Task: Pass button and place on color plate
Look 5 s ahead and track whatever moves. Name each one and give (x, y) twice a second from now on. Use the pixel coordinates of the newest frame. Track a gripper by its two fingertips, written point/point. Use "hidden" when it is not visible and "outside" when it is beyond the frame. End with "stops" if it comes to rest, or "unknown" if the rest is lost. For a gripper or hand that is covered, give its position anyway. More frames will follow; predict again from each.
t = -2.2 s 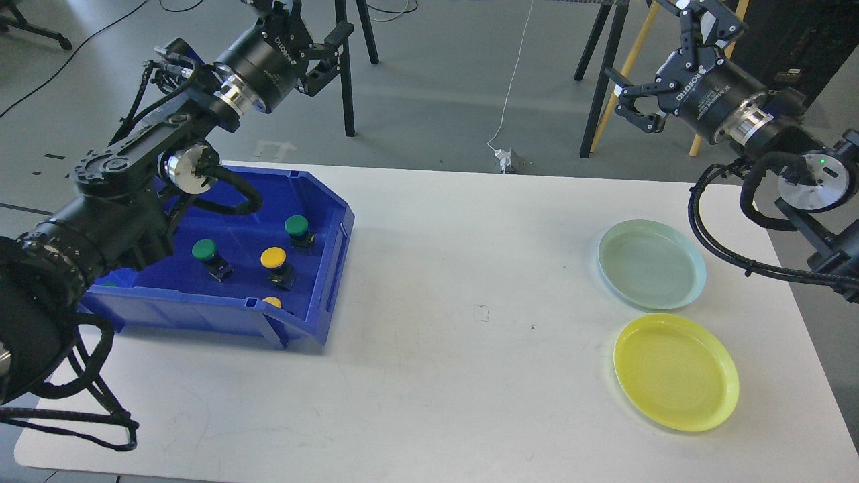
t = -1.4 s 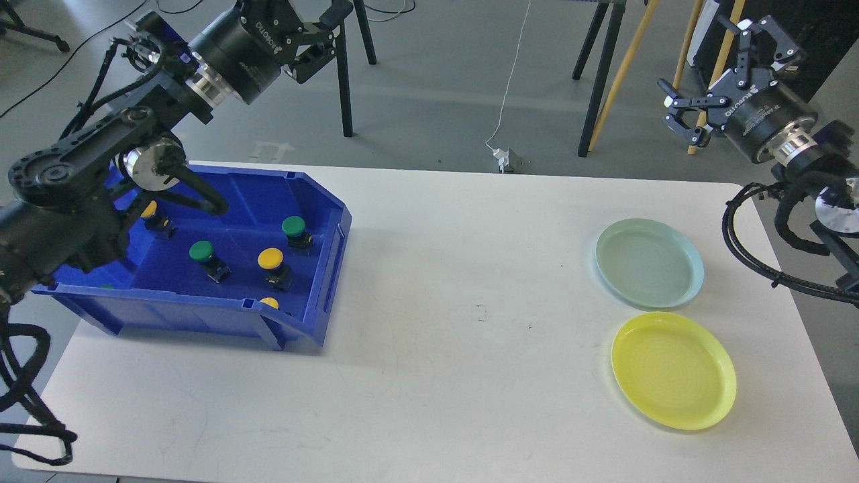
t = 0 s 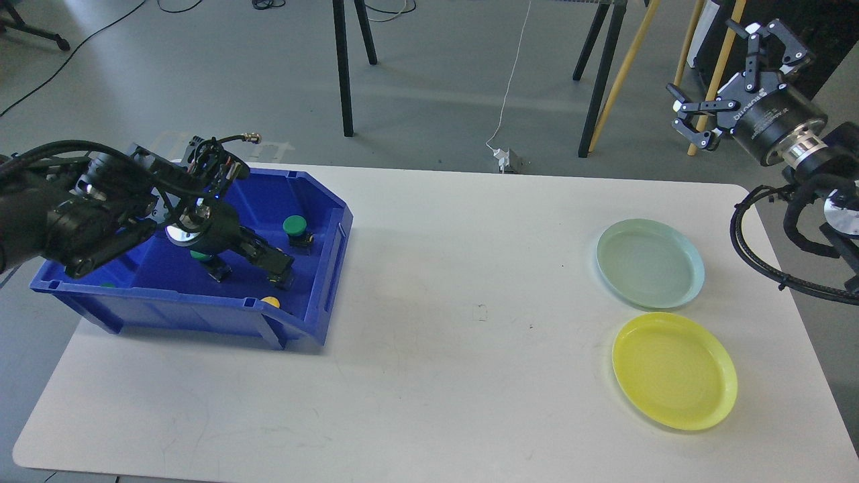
yellow push button: (277, 267) (277, 267) (277, 264) (299, 169) (402, 51) (517, 94) (519, 99) (518, 101) (518, 100) (581, 122) (682, 236)
robot's left gripper: (280, 260)/(242, 235) (288, 268)/(252, 246) (275, 262)/(264, 255) (268, 202)/(263, 200) (395, 13)/(393, 18) (497, 97)/(494, 103) (495, 98)/(493, 103) (496, 98)/(493, 104) (496, 96)/(492, 105) (483, 76)/(470, 117) (313, 65)/(292, 91)
robot's right gripper: (727, 20)/(671, 80) (729, 24)/(673, 84) (727, 35)/(672, 93) (733, 37)/(678, 95) (705, 39)/(659, 100) (600, 60)/(564, 126) (546, 60)/(514, 126) (503, 87)/(501, 93) (491, 92)/(490, 92) (534, 74)/(534, 74) (691, 249)/(691, 249)

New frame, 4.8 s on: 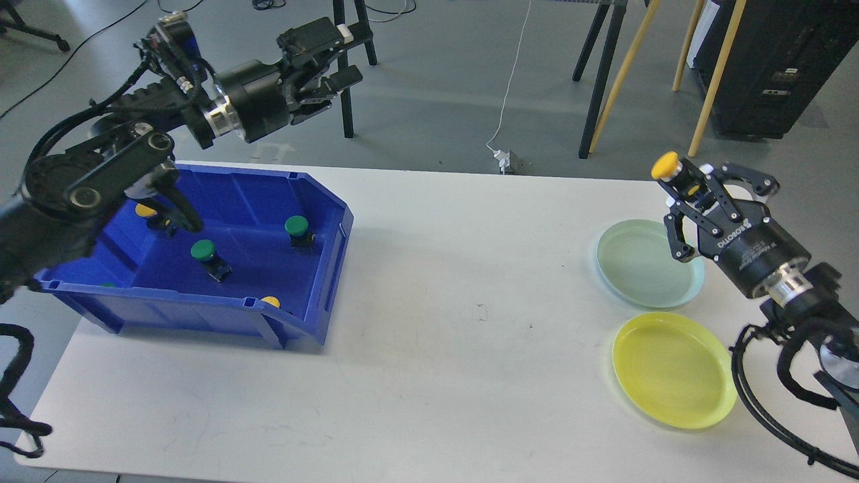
yellow push button: (680, 178) (684, 341) (676, 355) stops
green push button: (211, 260) (211, 260) (211, 260) (211, 260) (212, 261) (214, 262) (217, 263) (237, 213) (386, 101) (476, 111) (479, 114)
robot's left gripper: (377, 42)/(369, 83) (275, 184)/(238, 159) (230, 240)/(194, 210) (233, 249)/(197, 222) (224, 258)/(185, 233) (219, 266)/(188, 245) (216, 259)/(202, 250) (227, 212)/(219, 208) (355, 52)/(350, 58) (467, 116)/(463, 124) (468, 117)/(464, 124)
robot's right gripper: (660, 146)/(660, 146) (686, 335)/(676, 342) (706, 322)/(653, 353) (708, 319)/(653, 351) (709, 317)/(653, 349) (710, 320)/(655, 351) (712, 326)/(656, 356) (748, 269)/(686, 301) (687, 98)/(645, 159) (544, 94)/(533, 151) (508, 86)/(500, 143)

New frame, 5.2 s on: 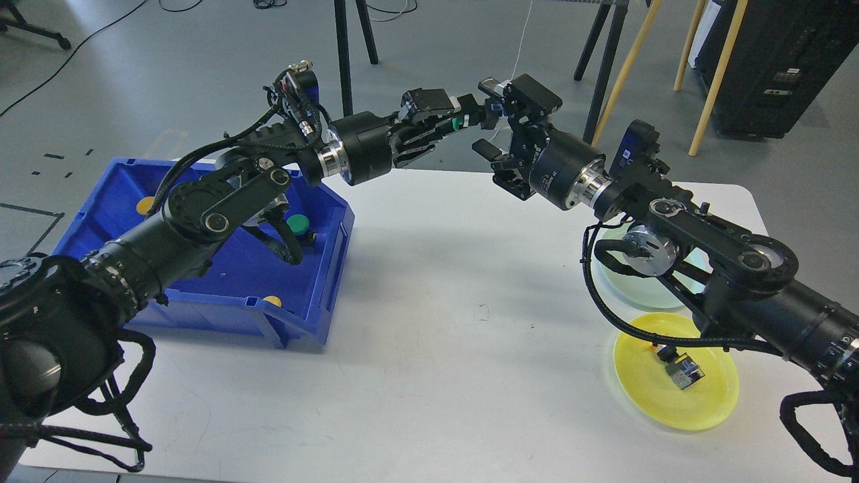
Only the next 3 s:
green push button: (481, 115) (476, 113) (474, 110) (558, 132) (632, 213) (653, 263) (655, 264)
robot's left gripper: (468, 116)/(464, 124) (462, 115)/(458, 123) (463, 103)/(450, 131) (454, 81)/(443, 127) (454, 82)/(443, 128) (413, 52)/(413, 105) unknown
robot's right gripper: (481, 83)/(475, 139) (479, 88)/(476, 114) (477, 100)/(477, 101) (542, 90)/(542, 90) (654, 247)/(645, 255) (678, 229)/(639, 267) unknown

